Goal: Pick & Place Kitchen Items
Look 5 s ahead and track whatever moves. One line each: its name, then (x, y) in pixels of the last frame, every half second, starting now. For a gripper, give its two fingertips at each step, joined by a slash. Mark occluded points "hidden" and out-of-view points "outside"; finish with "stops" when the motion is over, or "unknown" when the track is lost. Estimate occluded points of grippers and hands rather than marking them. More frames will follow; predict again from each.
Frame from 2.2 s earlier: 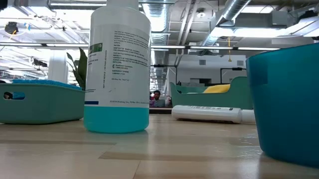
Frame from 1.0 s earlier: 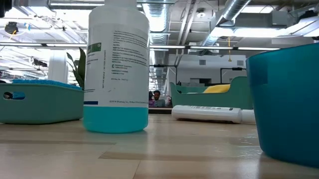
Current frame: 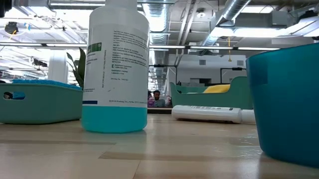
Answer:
spray bottle with blue liquid: (117, 64) (114, 51) (142, 30) (189, 18) (260, 25) (292, 27) hidden hidden hidden hidden hidden

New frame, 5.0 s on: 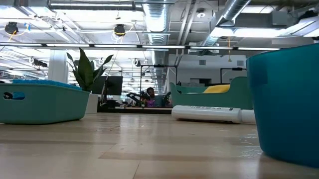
robot's right gripper: outside outside outside outside outside outside outside outside outside outside/(206, 0) (198, 15)/(204, 25)

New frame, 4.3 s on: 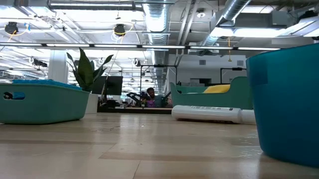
white cylindrical bottle: (214, 114) (214, 114) (214, 114) (214, 114) (214, 114) (214, 114) (214, 114) (212, 114) (204, 113) (179, 72) (159, 17)
robot's right gripper: outside (198, 1)/(202, 11) (203, 31)/(213, 45) (221, 70)/(233, 74) (226, 80)/(236, 82) (245, 99)/(254, 100) (243, 117)/(250, 115) (240, 119)/(246, 119) (235, 118)/(238, 118) (208, 87)/(211, 89) (175, 29)/(178, 31)

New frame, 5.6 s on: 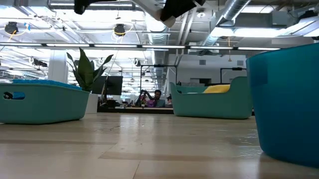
white cylindrical bottle: (149, 5) (148, 6) (148, 6) (146, 6) (134, 10) (117, 18) hidden hidden hidden hidden hidden
robot's left gripper: outside (134, 3)/outside outside outside (123, 3)/outside (105, 20)/(108, 13) (109, 19)/(111, 11) outside outside outside outside
robot's right gripper: (163, 21)/(167, 23) (164, 23)/(167, 24) (164, 25)/(167, 26) (161, 23)/(167, 26) (154, 13)/(164, 20) (155, 3)/(165, 9) outside outside outside outside outside

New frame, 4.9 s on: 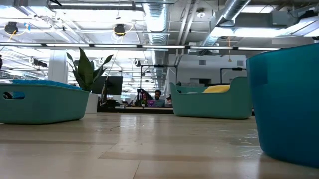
white cylindrical bottle: hidden hidden hidden hidden hidden hidden hidden (208, 10) (222, 9) (237, 8) (253, 8)

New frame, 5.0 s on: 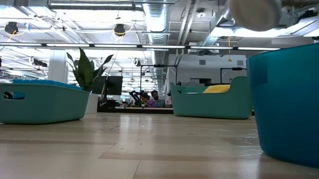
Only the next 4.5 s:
white cylindrical bottle: (255, 7) (260, 14) (271, 24) (282, 36) (293, 40) (299, 43) (298, 44) (295, 44) (291, 44) (288, 45)

